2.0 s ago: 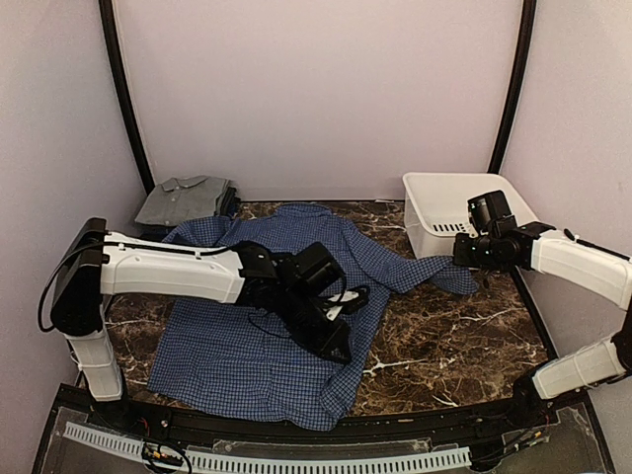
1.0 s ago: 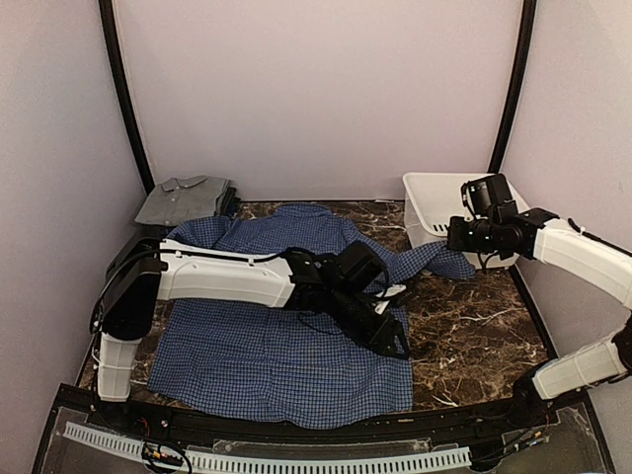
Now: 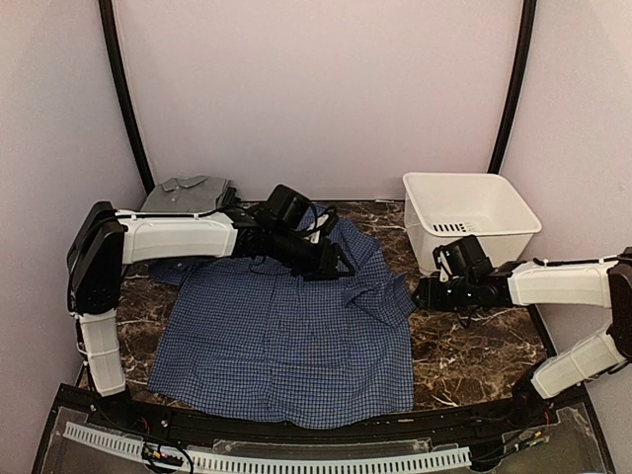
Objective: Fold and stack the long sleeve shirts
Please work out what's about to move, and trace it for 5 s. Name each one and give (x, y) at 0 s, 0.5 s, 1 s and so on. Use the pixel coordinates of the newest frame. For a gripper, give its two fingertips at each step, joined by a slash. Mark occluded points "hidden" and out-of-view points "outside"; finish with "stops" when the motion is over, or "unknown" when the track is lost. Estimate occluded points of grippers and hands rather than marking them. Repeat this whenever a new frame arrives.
robot's left gripper: (339, 276)/(353, 273) (338, 270)/(352, 267) (336, 272)/(350, 268) (325, 279)/(339, 274) (303, 307)/(322, 291) (293, 310)/(312, 293) (284, 283)/(310, 284) (310, 301)/(326, 311) (321, 304)/(330, 311) (323, 299)/(324, 299) (309, 185)/(310, 185)
robot's right gripper: (412, 297)/(433, 299) (400, 304)/(416, 305) (402, 281)/(402, 281) (359, 273)/(359, 273) (324, 299)/(324, 299) (315, 315)/(315, 315) (327, 315)/(327, 315) (330, 313)/(330, 313) (332, 303)/(332, 303) (330, 298)/(346, 288) (376, 266)/(414, 264)

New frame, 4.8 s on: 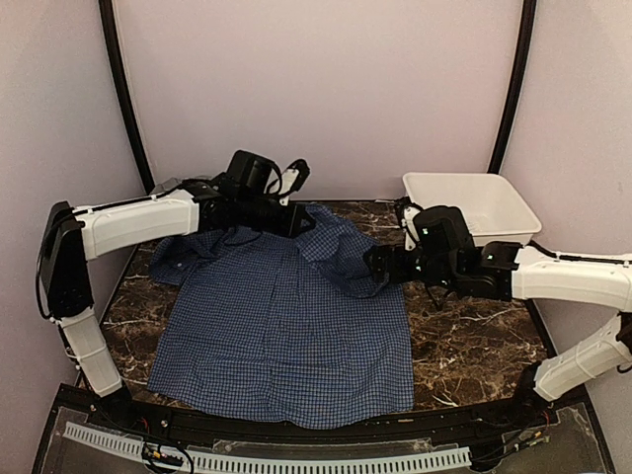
blue checked long sleeve shirt: (281, 318) (283, 312) (284, 309) (285, 309) (285, 310) (280, 307) (273, 305) (266, 304) (264, 303) (261, 310) (261, 310)
robot's left gripper: (313, 226)/(314, 226) (313, 154)/(313, 154) (305, 154)/(306, 153) (305, 157)/(306, 157) (308, 156)/(309, 156) (304, 140)/(304, 140) (259, 159)/(260, 158) (241, 150)/(241, 149) (227, 135)/(228, 134) (229, 170)/(230, 169) (208, 162)/(209, 162)
robot's right gripper: (364, 257)/(402, 251) (391, 314)/(419, 315) (407, 374)/(418, 375) (407, 398)/(411, 398) (428, 387)/(428, 387) (412, 375)/(412, 375) (348, 380)/(348, 380) (331, 390)/(331, 390) (317, 389)/(317, 389) (305, 388)/(305, 388) (304, 392)/(304, 392)

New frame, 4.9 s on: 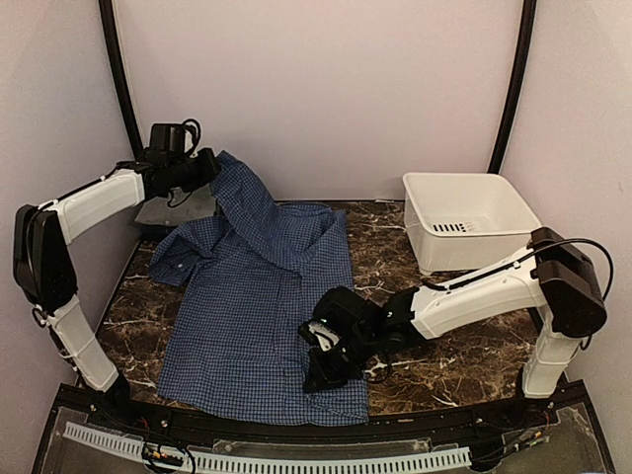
robot's left gripper: (218, 168)/(219, 168) (208, 174)/(208, 174) (206, 181)/(207, 181) (230, 190)/(231, 190) (270, 239)/(271, 239) (304, 310)/(305, 310) (326, 330)/(327, 330) (329, 342)/(334, 345) (303, 270)/(321, 274) (294, 224)/(307, 224) (306, 237)/(319, 237)
robot's right gripper: (305, 391)/(305, 391) (303, 393)/(303, 393) (296, 391)/(296, 391) (289, 385)/(305, 384) (342, 235)/(362, 241) (342, 251)/(362, 254) (351, 265)/(371, 267) (355, 271)/(374, 274) (358, 264)/(378, 265) (347, 264)/(363, 264) (338, 281)/(352, 280)

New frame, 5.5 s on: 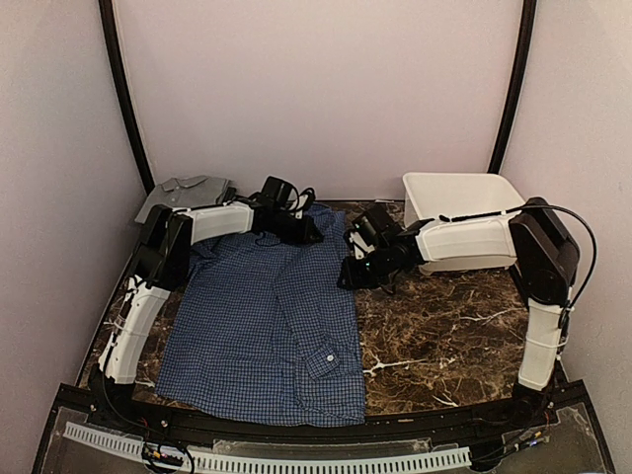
robot's left gripper: (321, 240)/(323, 240) (325, 237)/(326, 238) (317, 239)/(331, 242) (277, 242)/(290, 237) (284, 256)/(295, 251) (293, 259)/(300, 257) (301, 258)/(305, 257) (281, 260)/(293, 255) (288, 262)/(297, 258) (291, 261)/(297, 259) (299, 258)/(299, 258)

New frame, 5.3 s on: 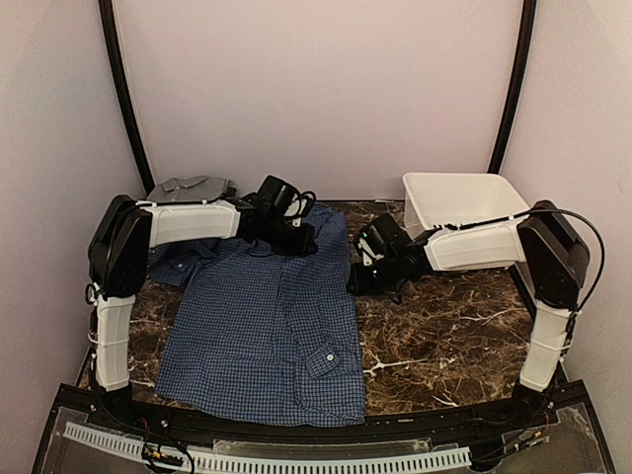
robot's left gripper: (316, 252)/(317, 252) (326, 283)/(330, 283) (296, 272)/(311, 271) (301, 252)/(313, 247) (313, 258)/(322, 254) (324, 251)/(324, 251) (325, 222)/(326, 222) (302, 226)/(314, 223) (298, 238)/(306, 235) (295, 262)/(301, 260) (293, 261)/(300, 260)
robot's right gripper: (347, 289)/(357, 289) (352, 283)/(362, 283) (334, 260)/(344, 261) (328, 261)/(337, 262) (336, 262)/(343, 262) (340, 268)/(347, 268) (347, 261)/(355, 261) (351, 264)/(359, 264) (330, 255)/(338, 256) (313, 250)/(319, 251) (322, 243)/(331, 243)

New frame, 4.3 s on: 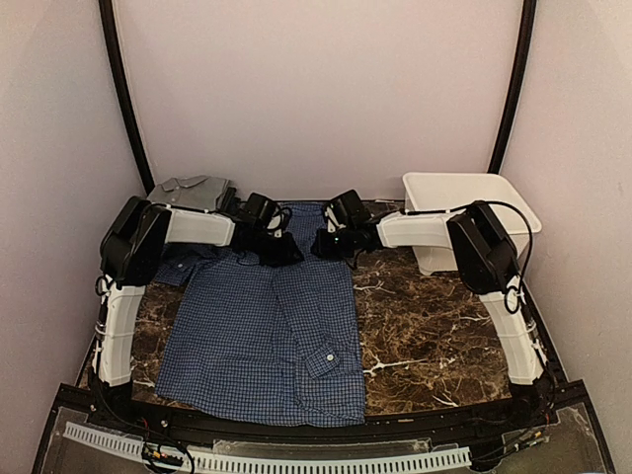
blue checked long sleeve shirt: (262, 320) (262, 320) (263, 319) (265, 318) (278, 316) (291, 314) (302, 312) stops
robot's left gripper: (296, 261)/(302, 259) (293, 263)/(300, 261) (299, 256)/(306, 254) (303, 255)/(310, 253) (311, 256)/(318, 254) (338, 255)/(346, 253) (348, 252)/(359, 248) (302, 217)/(322, 209) (199, 255)/(219, 243) (169, 281)/(185, 270) (180, 279)/(184, 276)
robot's right gripper: (313, 250)/(320, 251) (318, 248)/(327, 249) (344, 251)/(354, 252) (346, 291)/(356, 290) (355, 294)/(355, 294) (385, 290)/(385, 290) (394, 291)/(399, 290) (387, 272)/(404, 271) (376, 255)/(394, 254) (378, 249)/(393, 249) (381, 250)/(395, 250)

